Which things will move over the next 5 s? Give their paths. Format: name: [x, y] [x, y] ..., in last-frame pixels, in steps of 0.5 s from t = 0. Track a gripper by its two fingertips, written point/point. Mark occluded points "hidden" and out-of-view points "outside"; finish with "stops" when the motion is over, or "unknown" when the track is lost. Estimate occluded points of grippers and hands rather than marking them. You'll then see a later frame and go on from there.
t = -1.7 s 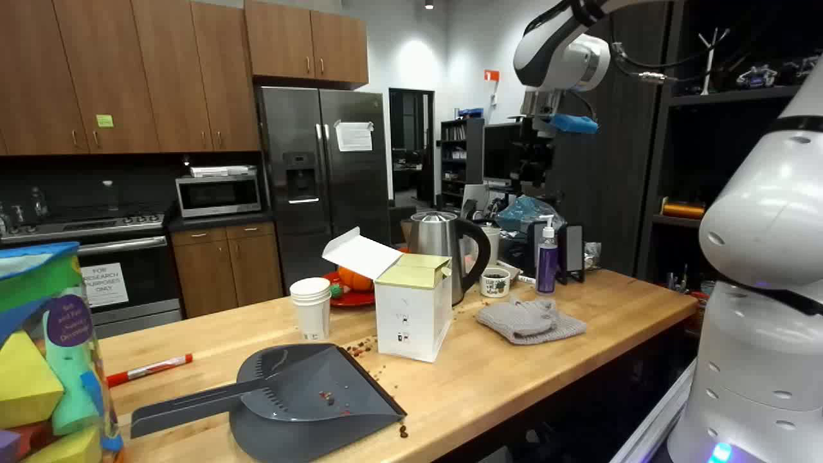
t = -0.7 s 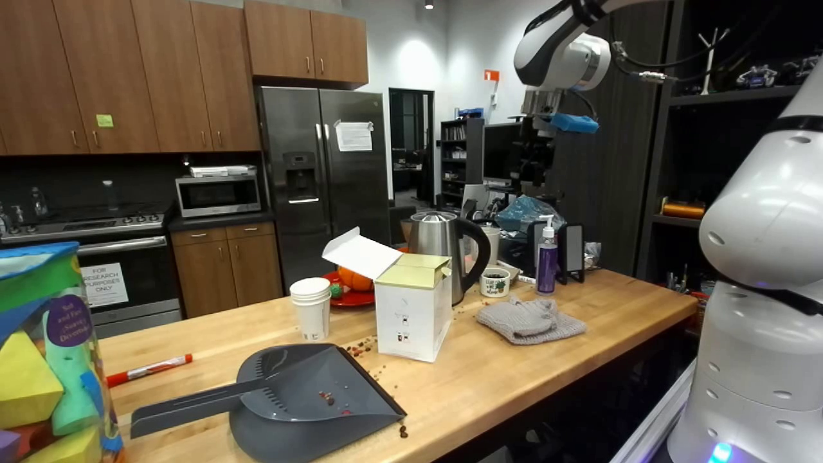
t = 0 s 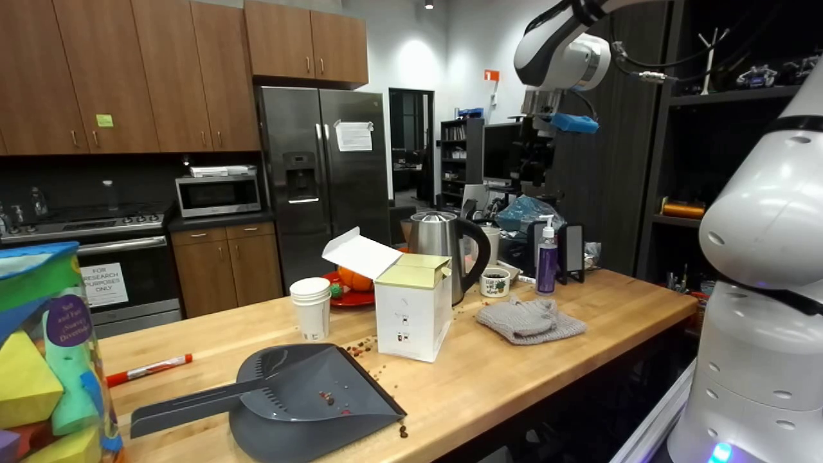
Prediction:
gripper: [536, 187]/[516, 189] [536, 187]/[516, 189] [536, 187]/[516, 189] [536, 187]/[516, 189] [536, 187]/[516, 189] [523, 195]/[507, 199] [504, 199]/[492, 205] [482, 200]/[474, 209] [463, 206]/[460, 217] [448, 206]/[450, 217] [427, 211]/[436, 220]

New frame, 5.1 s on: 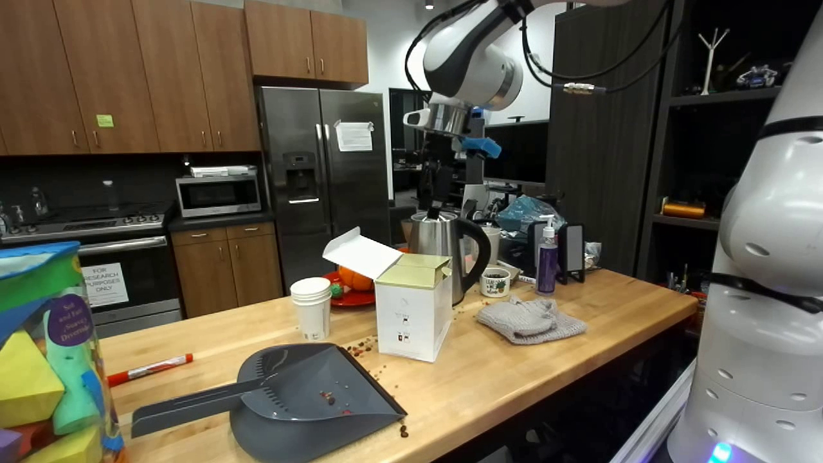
gripper: [422, 211]/[432, 219] [408, 210]/[415, 213] [394, 209]/[398, 210] [395, 210]/[397, 211] [382, 214]/[386, 213] [376, 219]/[384, 217] [368, 216]/[376, 213] [355, 216]/[366, 215] [356, 220]/[369, 220] [357, 222]/[370, 224] [356, 228]/[368, 231]

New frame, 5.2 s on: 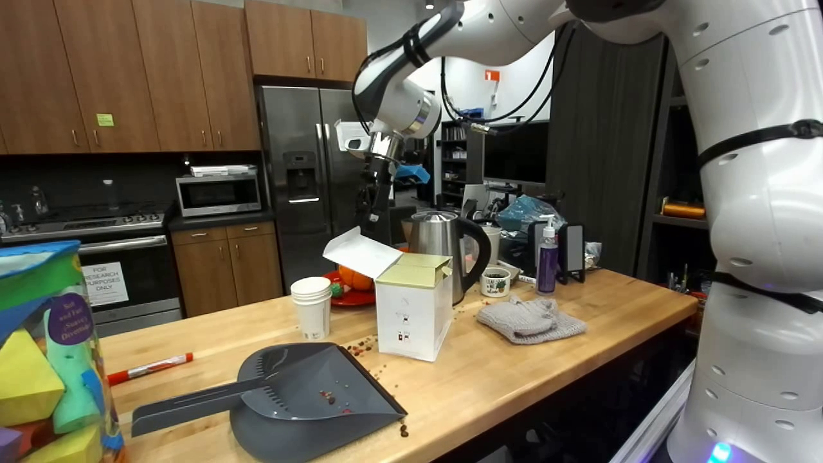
gripper: [357, 230]/[368, 233] [356, 233]/[367, 235] [358, 234]/[368, 234] [363, 233]/[375, 227] [363, 224]/[374, 218] [364, 223]/[375, 216] [374, 225]/[387, 214] [387, 218]/[401, 203] [394, 216]/[408, 200] [404, 220]/[419, 203] [415, 224]/[429, 206]

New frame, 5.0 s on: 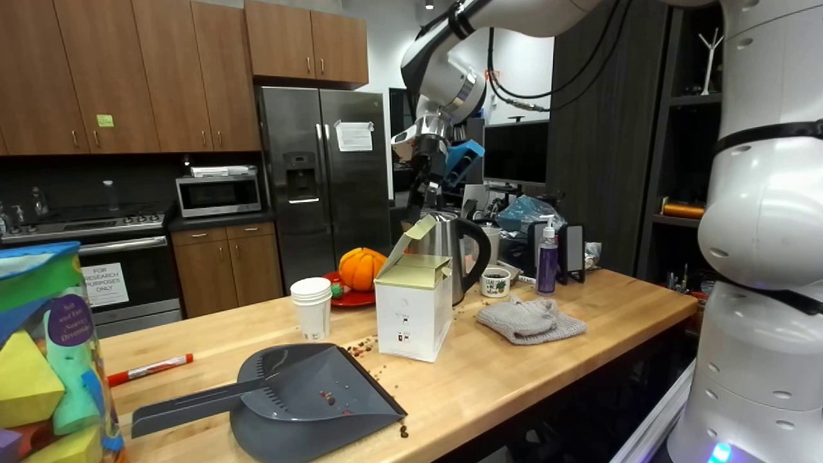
gripper: [415, 224]/[429, 206] [421, 236]/[436, 221] [423, 248]/[436, 236] [425, 255]/[437, 244] [425, 256]/[437, 246] [435, 242]/[447, 233] [439, 220]/[451, 217] [411, 231]/[418, 233] [398, 235]/[403, 240] [411, 249]/[427, 244] [441, 255]/[470, 245]

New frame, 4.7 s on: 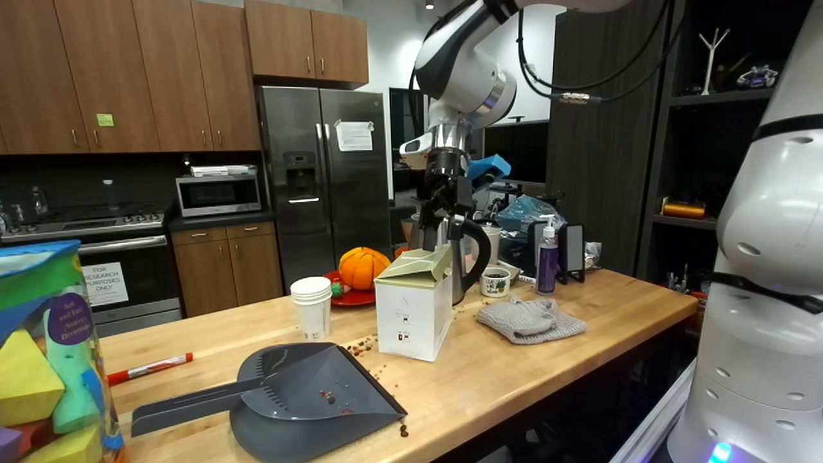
gripper: [430, 252]/[454, 243] [442, 257]/[473, 250] [450, 257]/[483, 251] [451, 243]/[483, 241] [440, 241]/[469, 247] [434, 248]/[465, 257] [427, 252]/[456, 264] [425, 256]/[452, 271] [420, 254]/[445, 271] stops

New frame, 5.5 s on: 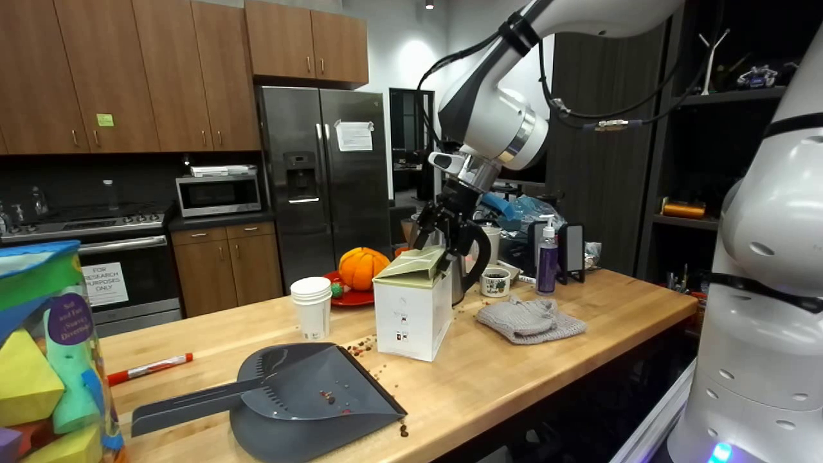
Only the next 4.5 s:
gripper: [417, 251]/[439, 270] [419, 252]/[441, 272] [421, 249]/[442, 269] [422, 245]/[444, 266] [425, 243]/[450, 264] [430, 237]/[458, 255] [441, 243]/[477, 252] [442, 249]/[479, 255] [440, 252]/[476, 259] [434, 250]/[468, 257]

